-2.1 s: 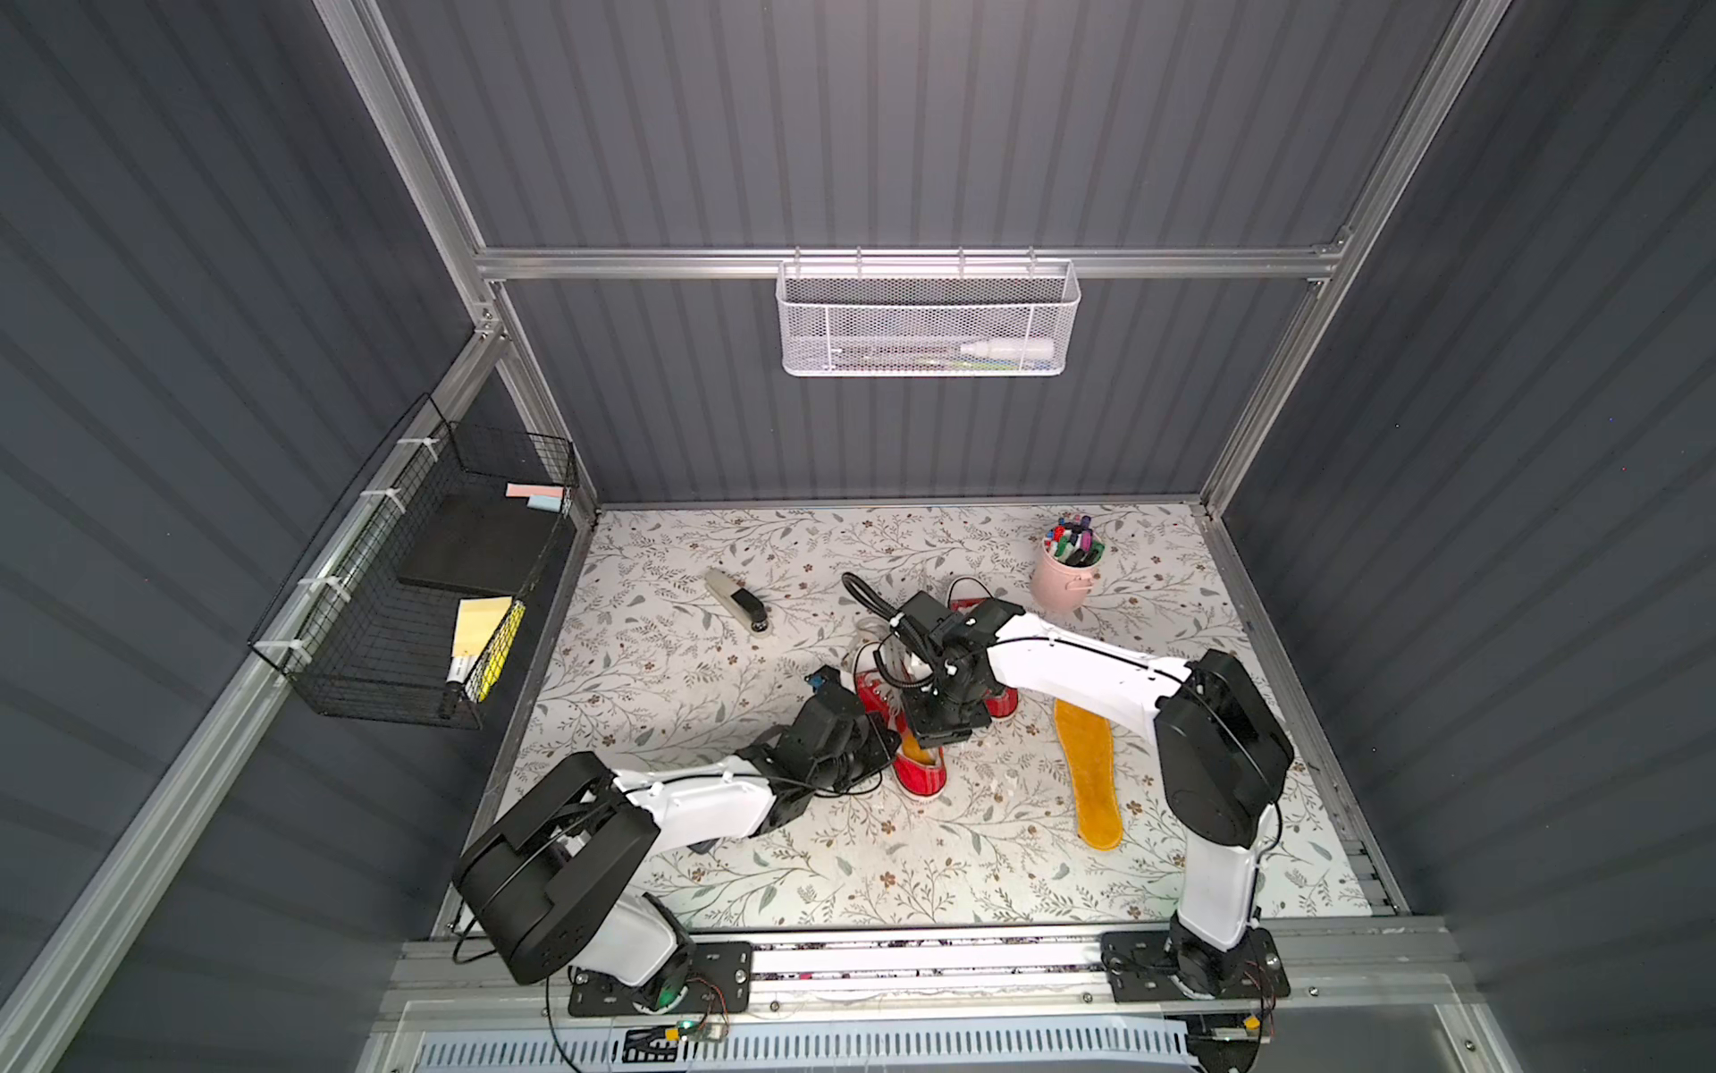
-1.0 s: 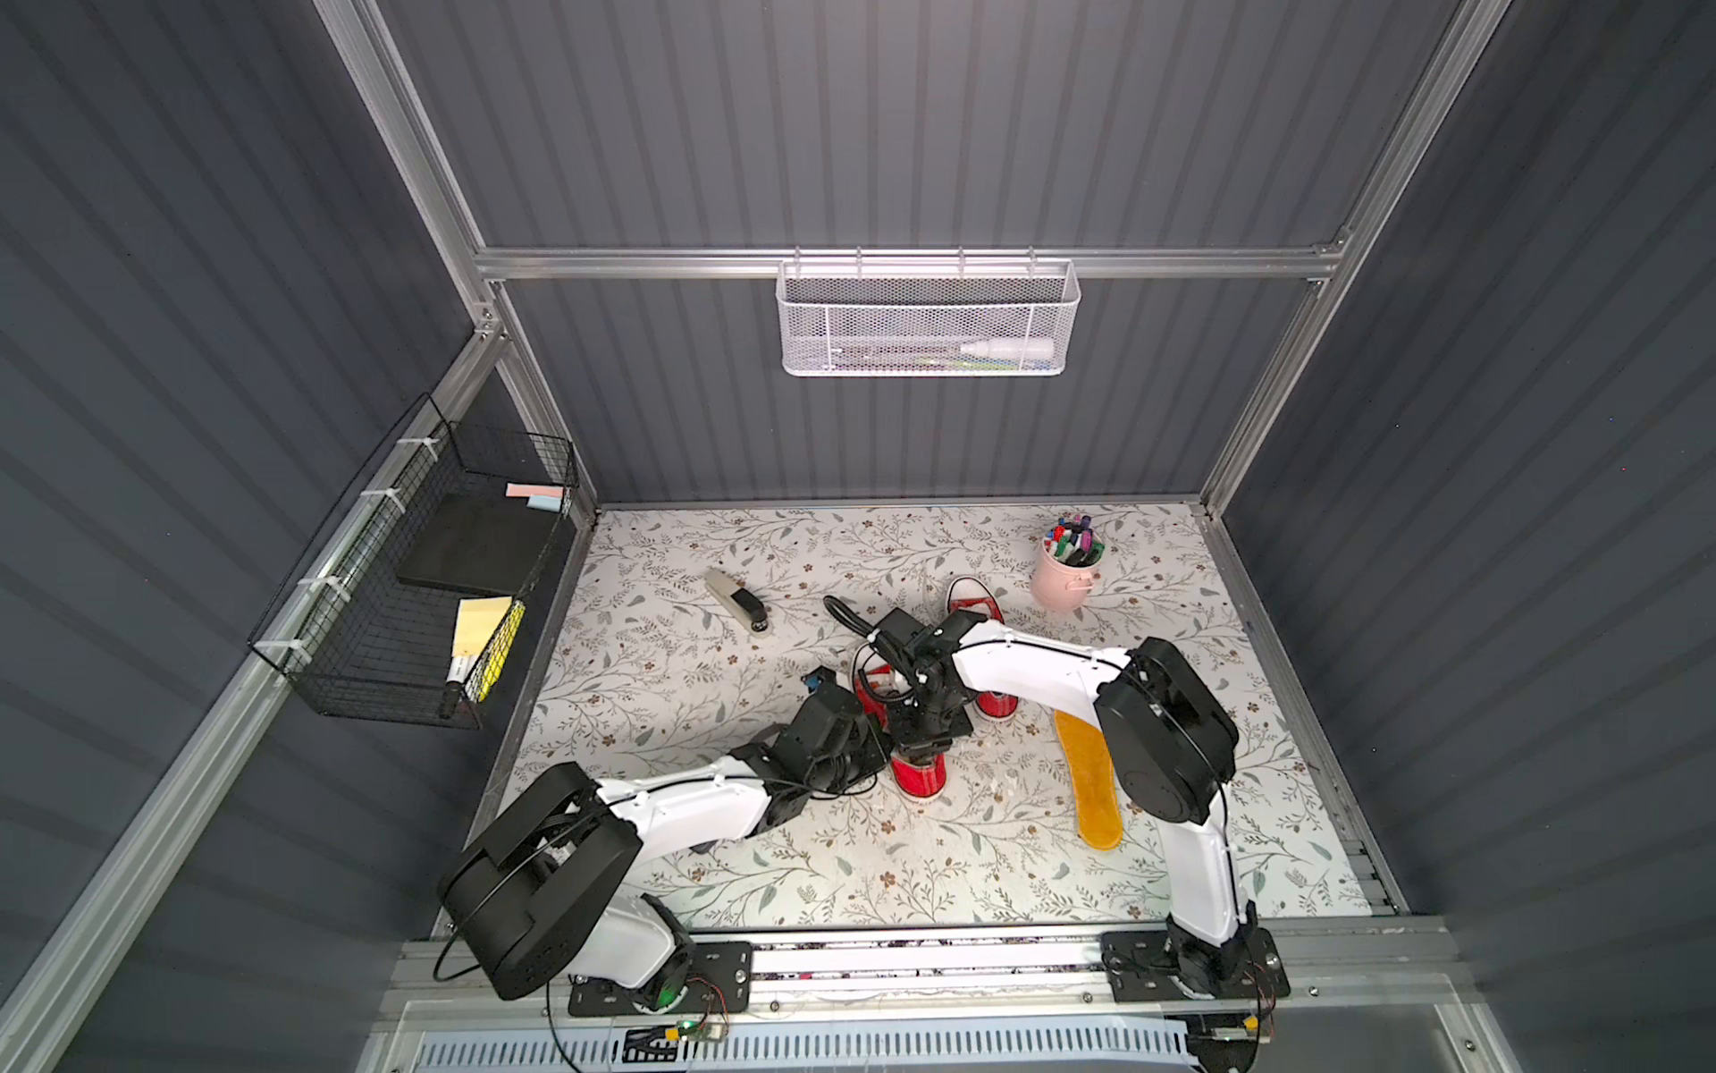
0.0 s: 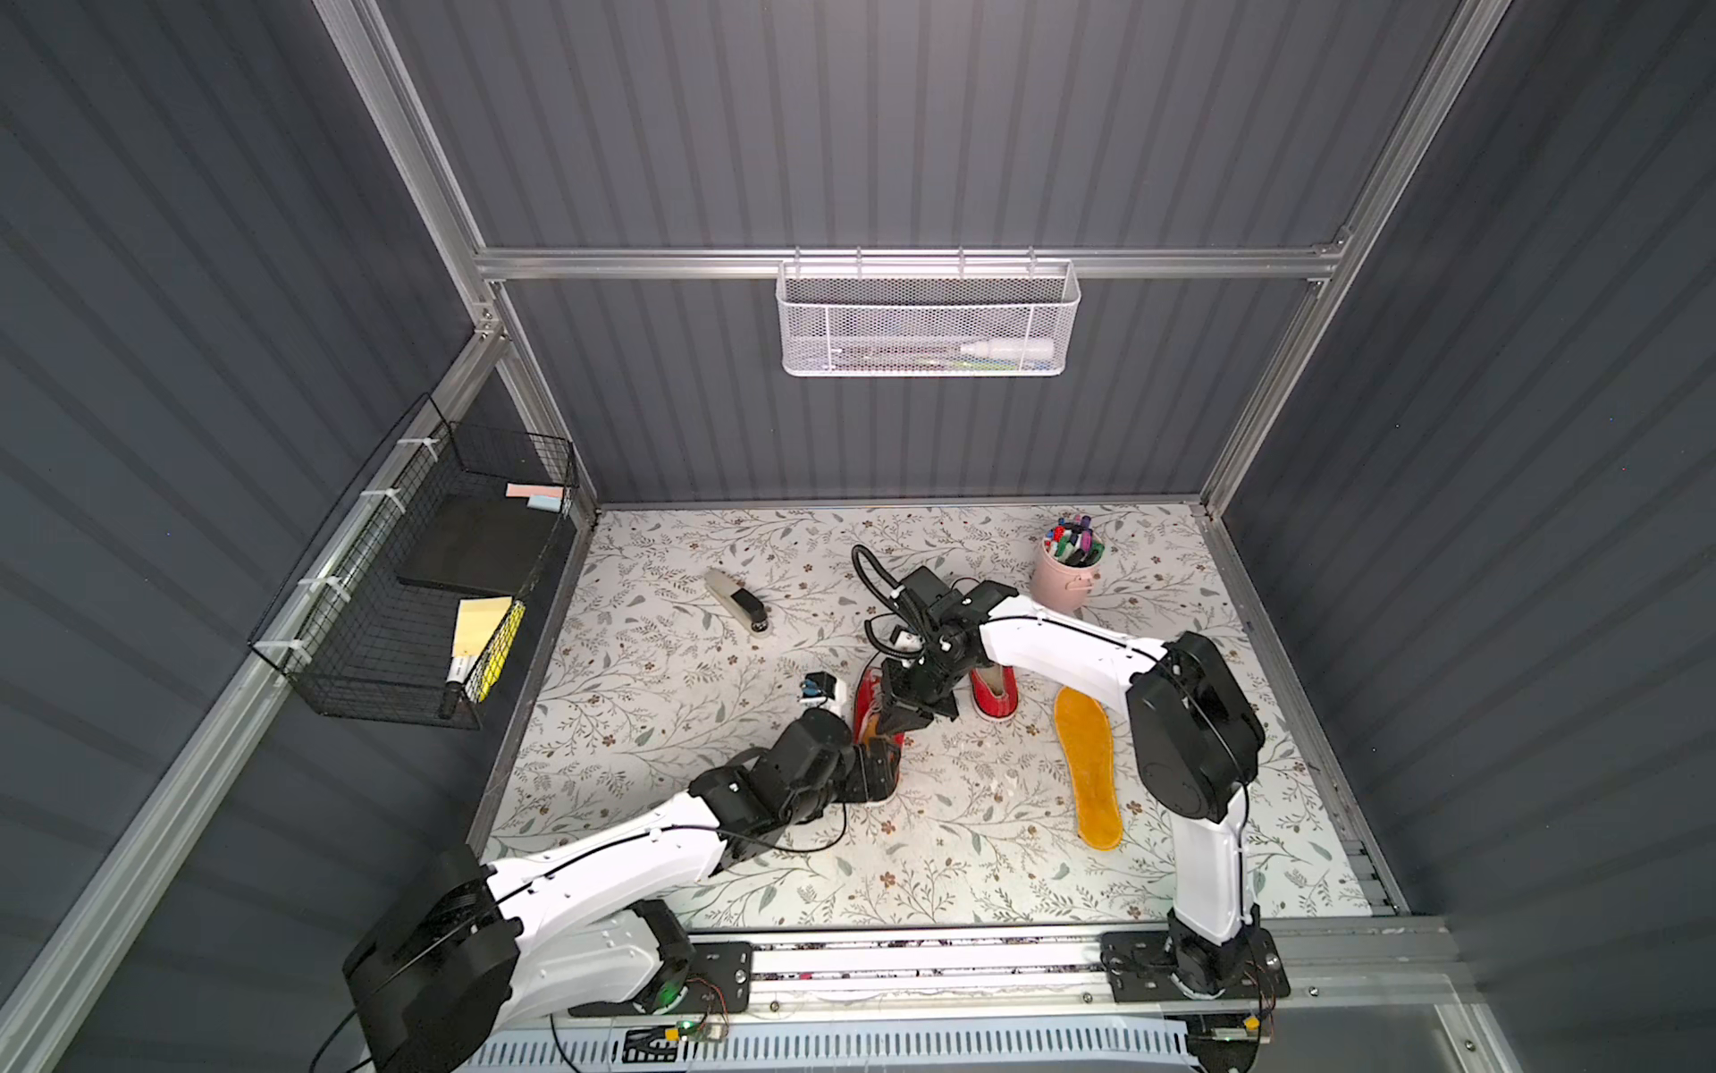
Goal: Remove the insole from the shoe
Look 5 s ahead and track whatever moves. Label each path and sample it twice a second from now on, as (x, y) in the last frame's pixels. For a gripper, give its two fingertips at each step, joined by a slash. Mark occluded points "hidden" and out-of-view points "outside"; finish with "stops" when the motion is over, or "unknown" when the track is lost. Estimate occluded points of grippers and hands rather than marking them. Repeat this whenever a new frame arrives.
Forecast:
robot's right gripper: (880, 732)/(881, 733) (876, 730)/(877, 731) (880, 717)/(882, 717) (895, 709)/(896, 709) (919, 697)/(940, 700) (932, 773)/(931, 733) (914, 766)/(900, 727) (906, 759)/(897, 725) (895, 757)/(889, 724) (887, 744)/(887, 744) (898, 699)/(898, 698)

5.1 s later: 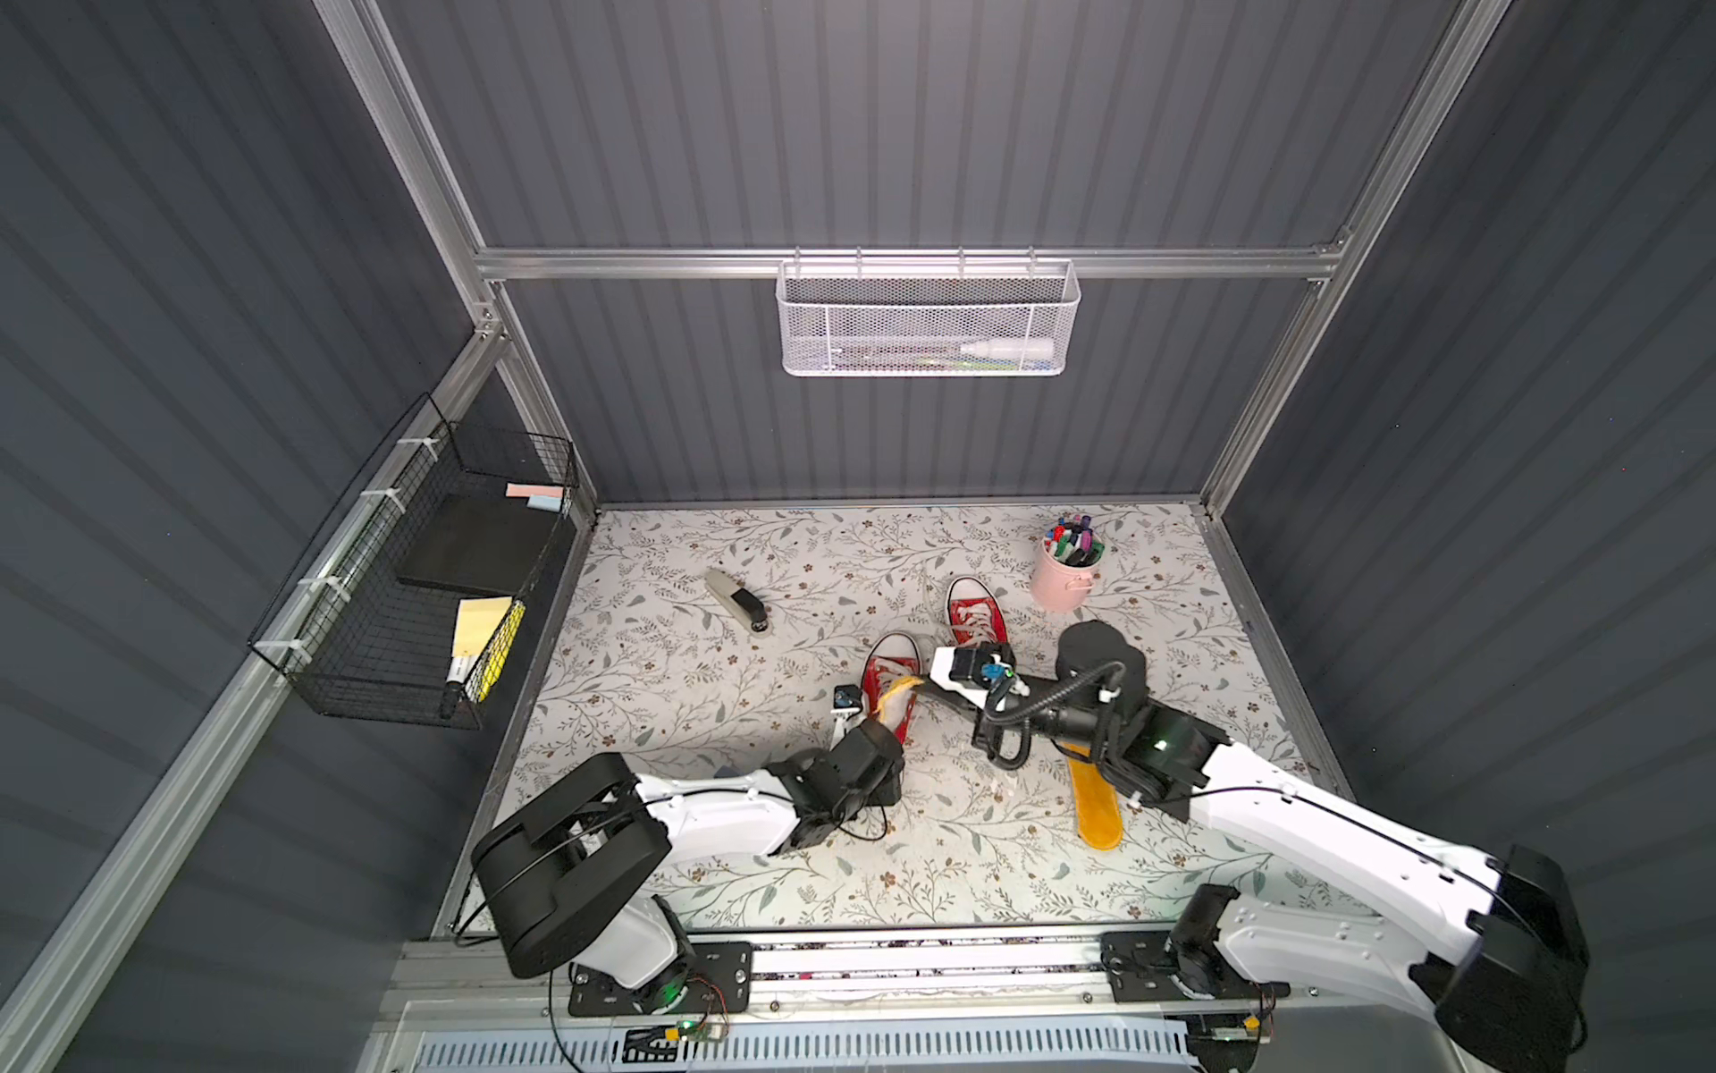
red sneaker: (888, 703) (914, 668) (927, 651) stops
orange insole: (896, 697) (960, 665) (1003, 700) (995, 729) (984, 755) (987, 790) (989, 810) (989, 810) (989, 810) (1030, 797) (1037, 778)
robot's left gripper: (861, 760)/(896, 758) (890, 724)/(923, 720) (912, 694)/(957, 685) (877, 695)/(928, 680) (836, 709)/(886, 688) (825, 712)/(875, 689) (811, 719)/(863, 694) (803, 722)/(854, 698) (796, 725)/(847, 700) (788, 725)/(838, 699) (783, 727)/(832, 701)
robot's right gripper: (909, 687)/(909, 686) (987, 646)/(988, 645) (1035, 685)/(1035, 684) (999, 709)/(999, 708) (998, 810)/(998, 794) (1005, 863)/(997, 794) (1002, 788)/(1047, 782) (999, 802)/(1034, 806) (998, 782)/(1017, 787) (1042, 769)/(1043, 769) (1039, 736)/(1039, 736)

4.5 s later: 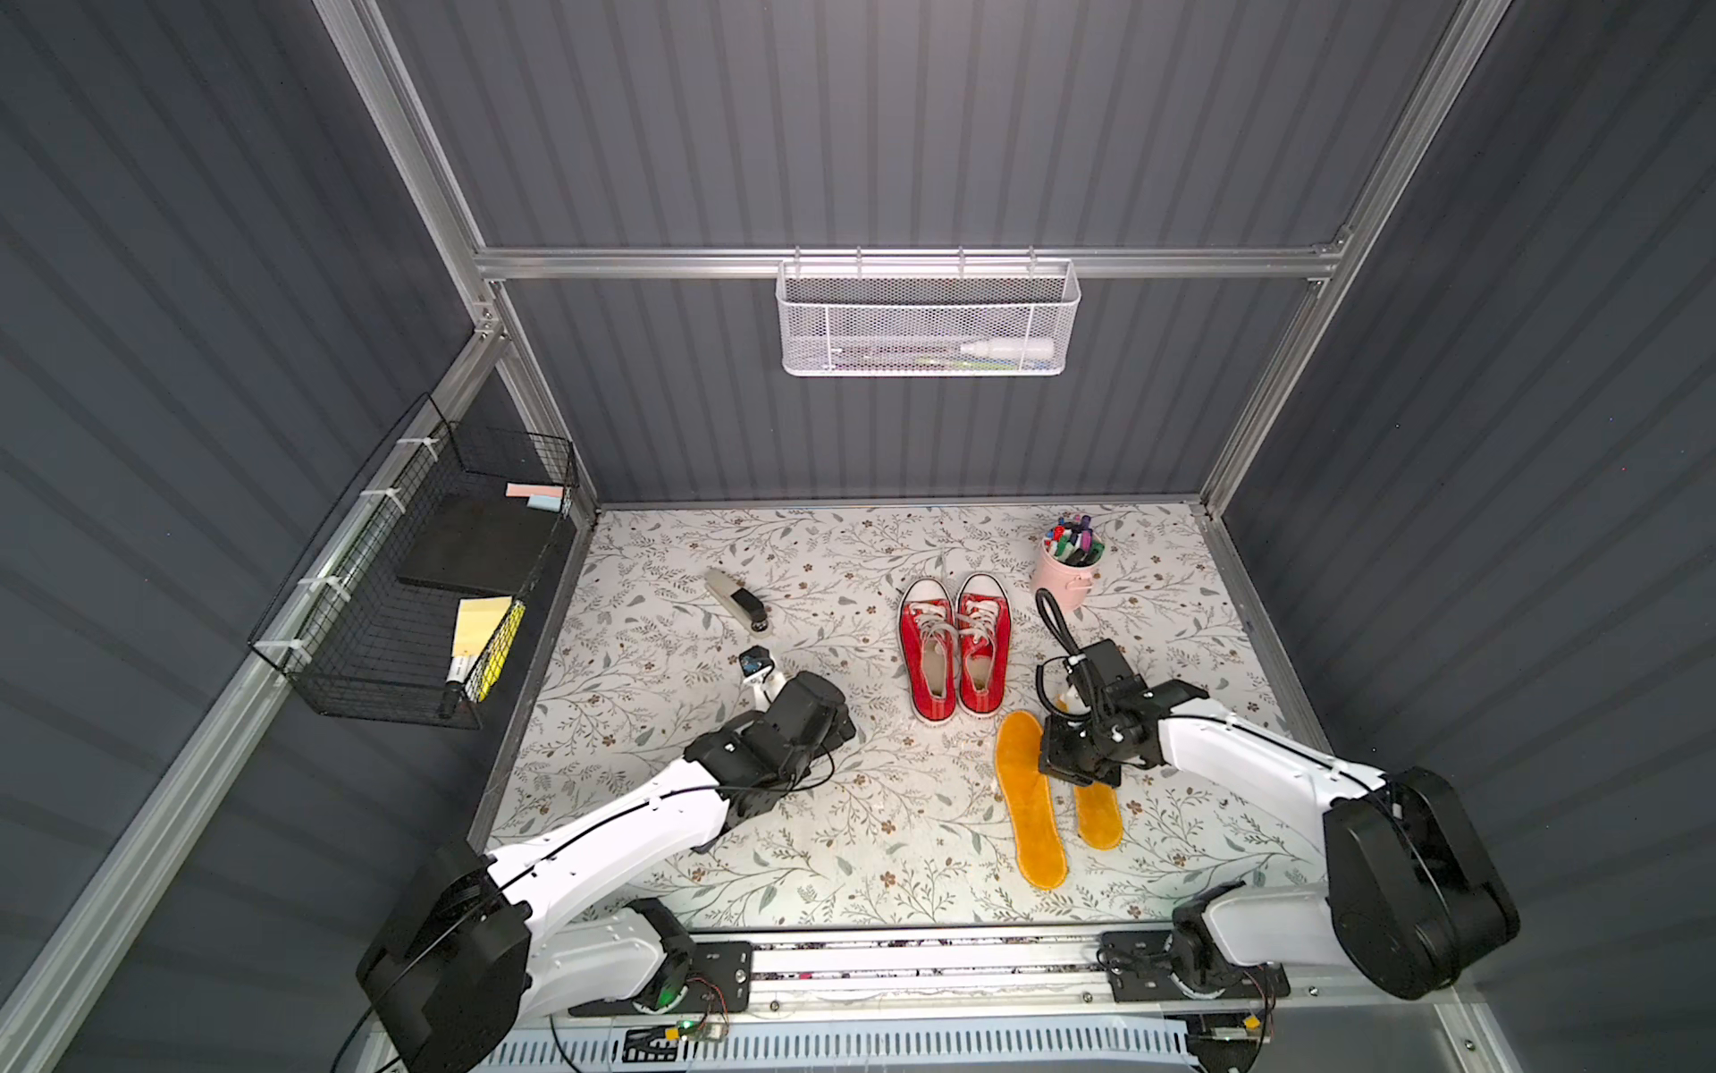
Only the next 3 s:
robot's left gripper: (788, 725)/(838, 699) (783, 727)/(832, 701) (780, 726)/(829, 699) (778, 725)/(827, 698) (744, 711)/(804, 686) (678, 690)/(743, 678) (691, 677)/(752, 677)
robot's right gripper: (1042, 769)/(1043, 769) (1039, 736)/(1039, 736) (1043, 753)/(1044, 753) (1045, 745)/(1046, 745) (1065, 691)/(1115, 709) (1102, 662)/(1161, 667) (1105, 648)/(1167, 654)

